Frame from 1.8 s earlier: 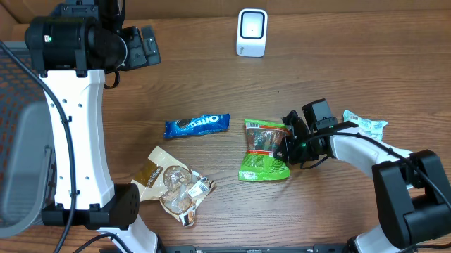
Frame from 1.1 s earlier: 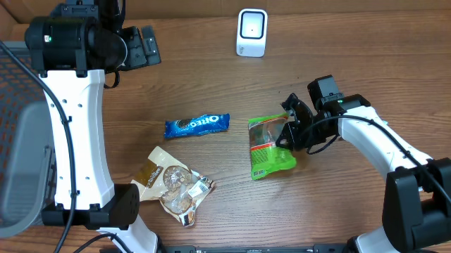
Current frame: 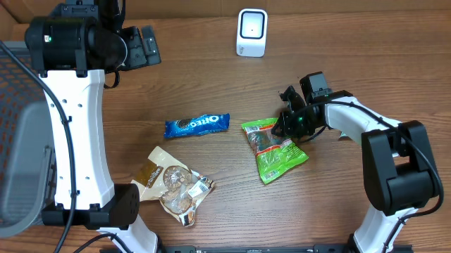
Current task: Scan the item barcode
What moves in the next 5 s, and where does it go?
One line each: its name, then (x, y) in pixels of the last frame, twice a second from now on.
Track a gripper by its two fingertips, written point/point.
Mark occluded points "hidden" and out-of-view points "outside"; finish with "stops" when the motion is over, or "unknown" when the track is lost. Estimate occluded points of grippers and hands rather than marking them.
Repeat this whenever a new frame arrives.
green Haribo candy bag: (274, 149) (274, 139) (271, 131) (263, 118) (261, 112) (261, 108) (282, 100) hidden hidden (277, 122) (278, 122)
robot's right gripper: (274, 134)/(276, 134) (272, 137)/(272, 137) (263, 118)/(263, 118) (262, 106)/(262, 106) (263, 103)/(263, 103) (262, 96)/(262, 96) (271, 87)/(271, 87) (293, 84)/(293, 84) (288, 100)/(288, 100) (245, 127)/(261, 120) (262, 102)/(288, 98)

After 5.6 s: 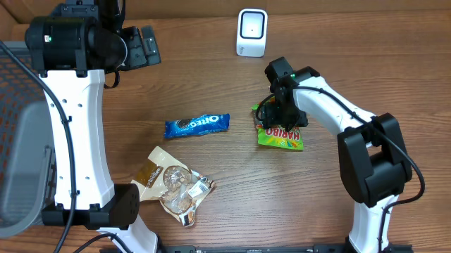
green Haribo candy bag: (278, 123) (280, 119) (275, 107) (259, 79) (242, 34) (240, 27) (240, 36) (243, 48) (248, 62) (279, 94) (314, 103)
robot's right gripper: (267, 127)/(291, 125) (283, 125)/(283, 125) (280, 110)/(280, 110) (264, 73)/(265, 73) (255, 31)/(255, 31) (251, 31)/(252, 31) (250, 38)/(250, 38) (250, 39)/(251, 39) (255, 54)/(255, 54) (277, 100)/(277, 100) (366, 97)/(366, 97)

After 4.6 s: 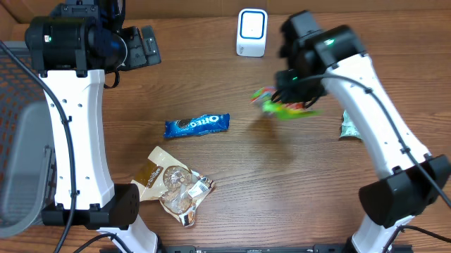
green Haribo candy bag: (286, 101) (320, 103) (355, 105) (368, 107) stops
blue Oreo packet: (197, 126) (197, 126) (197, 126) (197, 126) (197, 126) (197, 126) (200, 129) (224, 141) (251, 150) stops
robot's right gripper: (291, 97)/(291, 97) (375, 105)/(376, 105) (367, 98)/(390, 112) (279, 58)/(302, 62) (225, 105)/(242, 104) (219, 119)/(231, 120) (221, 128)/(224, 129) (261, 145)/(261, 145) (252, 126)/(273, 121) (249, 142)/(263, 142) (249, 150)/(261, 154)

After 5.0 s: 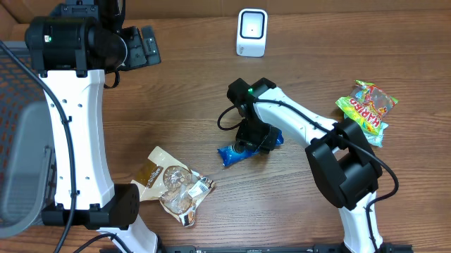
blue Oreo packet: (251, 147) (254, 149) (261, 137) (267, 125) (272, 122) (272, 120) (285, 125) (274, 133) (264, 136) (255, 137) (245, 139)
robot's right gripper: (249, 150)/(261, 154) (252, 150)/(252, 150) (268, 144)/(268, 144) (265, 116)/(279, 111) (272, 117)/(293, 125) (269, 130)/(271, 131) (286, 130)/(288, 130) (279, 138)/(284, 137) (248, 156)/(262, 148) (219, 147)/(234, 140) (259, 100)/(277, 102)

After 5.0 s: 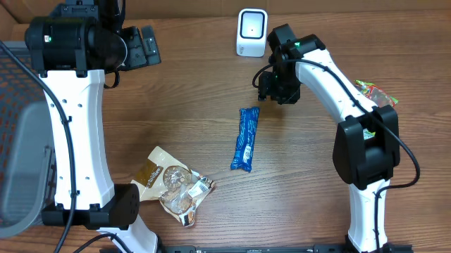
blue Oreo packet: (245, 139) (251, 144) (257, 149) (262, 153) (262, 155) (261, 155) stops
robot's right gripper: (259, 100)/(277, 102) (243, 109)/(258, 104) (275, 126)/(290, 124) (274, 147)/(290, 144) (270, 154)/(286, 149) (264, 147)/(278, 144) (265, 131)/(280, 129) (255, 110)/(273, 105) (246, 155)/(262, 150) (254, 180)/(270, 174) (257, 172)/(274, 162)

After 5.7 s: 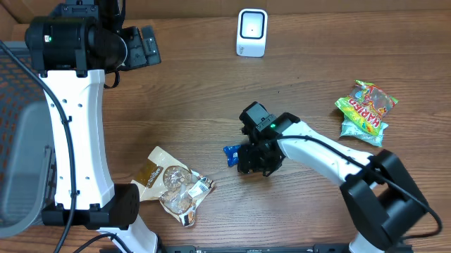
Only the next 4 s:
blue Oreo packet: (256, 152) (256, 140) (256, 130) (256, 130) (256, 130) (255, 133) (253, 142) (258, 114) (264, 78)
robot's right gripper: (239, 171)/(256, 169) (227, 141)/(241, 143) (240, 109)/(268, 111) (258, 135)/(279, 121) (262, 139)/(278, 127) (264, 144)/(270, 141) (265, 155)/(265, 155) (259, 109)/(260, 108) (274, 99)/(274, 99)

